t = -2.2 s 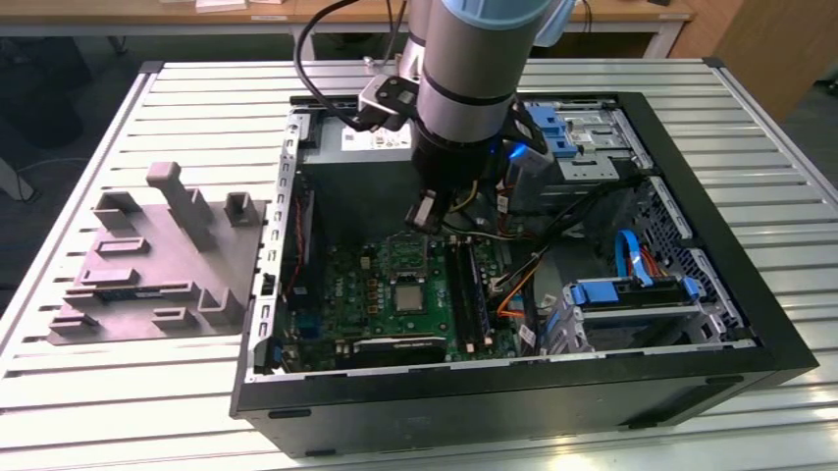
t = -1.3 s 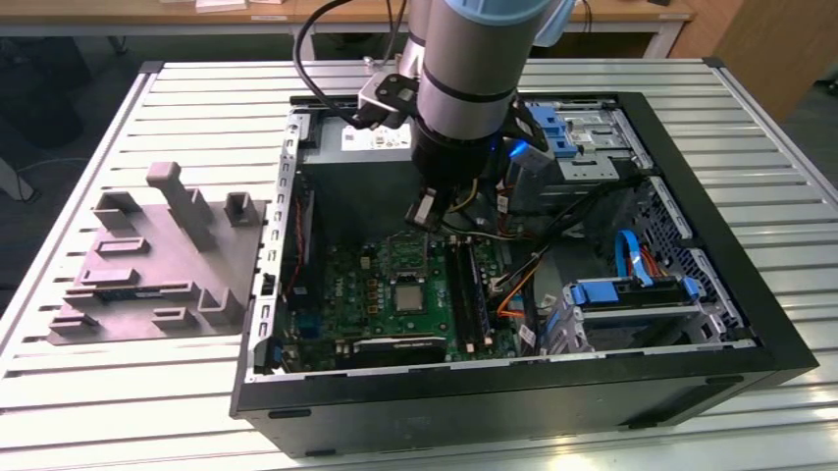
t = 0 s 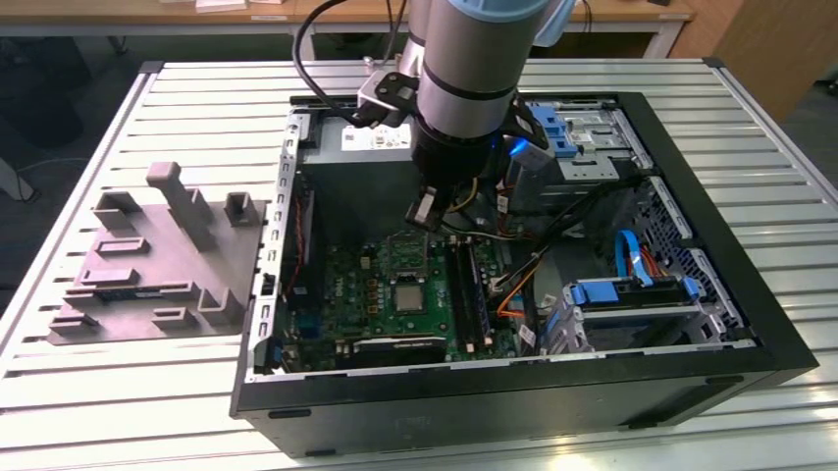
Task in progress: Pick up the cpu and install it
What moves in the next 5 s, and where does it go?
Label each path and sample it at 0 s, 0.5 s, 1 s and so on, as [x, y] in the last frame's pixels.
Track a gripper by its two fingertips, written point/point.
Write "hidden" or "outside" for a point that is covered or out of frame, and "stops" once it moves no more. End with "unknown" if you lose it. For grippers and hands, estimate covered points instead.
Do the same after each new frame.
gripper: [433, 228]/[432, 229] [433, 228]/[432, 228] [433, 228]/[432, 228] [433, 229]/[432, 230] [432, 233]/[432, 233] [432, 234]/[432, 235] [432, 236]/[432, 237] [432, 238]/[432, 239] [433, 242]/[432, 242] [433, 246]/[433, 246] [433, 252]/[433, 252]

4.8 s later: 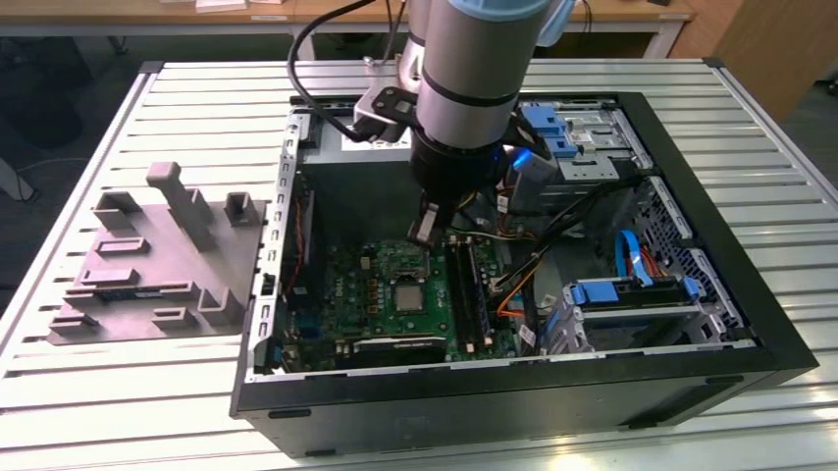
metal CPU socket load plate: [407, 263] [408, 272] [408, 280] [408, 289] [408, 298] stops
gripper: [433, 249]/[433, 250] [434, 256]/[434, 256] [434, 263]/[434, 264] [434, 266]/[434, 266] [434, 266]/[434, 266] [434, 266]/[434, 266] [433, 266]/[433, 267] [431, 265]/[431, 265] [427, 262]/[427, 262] [424, 268]/[424, 268] [423, 269]/[423, 269]

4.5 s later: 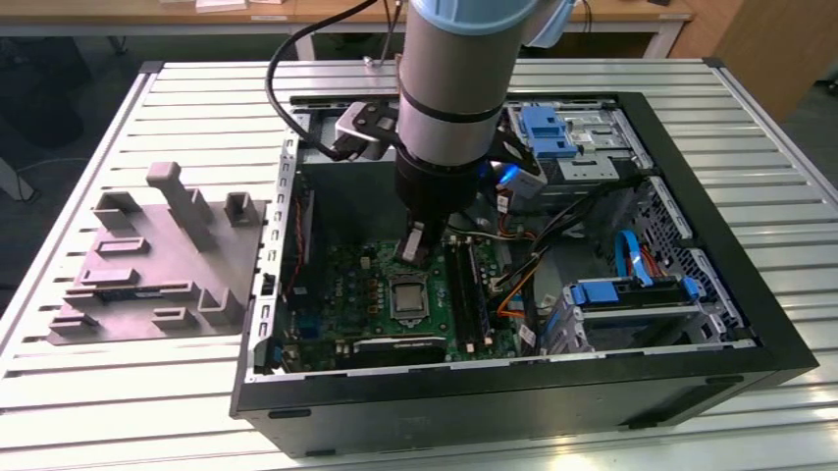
gripper: [424, 268]/[424, 268] [423, 269]/[423, 269] [423, 269]/[423, 269] [423, 269]/[423, 269] [428, 268]/[428, 269] [438, 267]/[438, 268] [445, 267]/[445, 267] [451, 266]/[451, 266] [454, 263]/[453, 263] [453, 258]/[453, 259] [452, 253]/[452, 253]

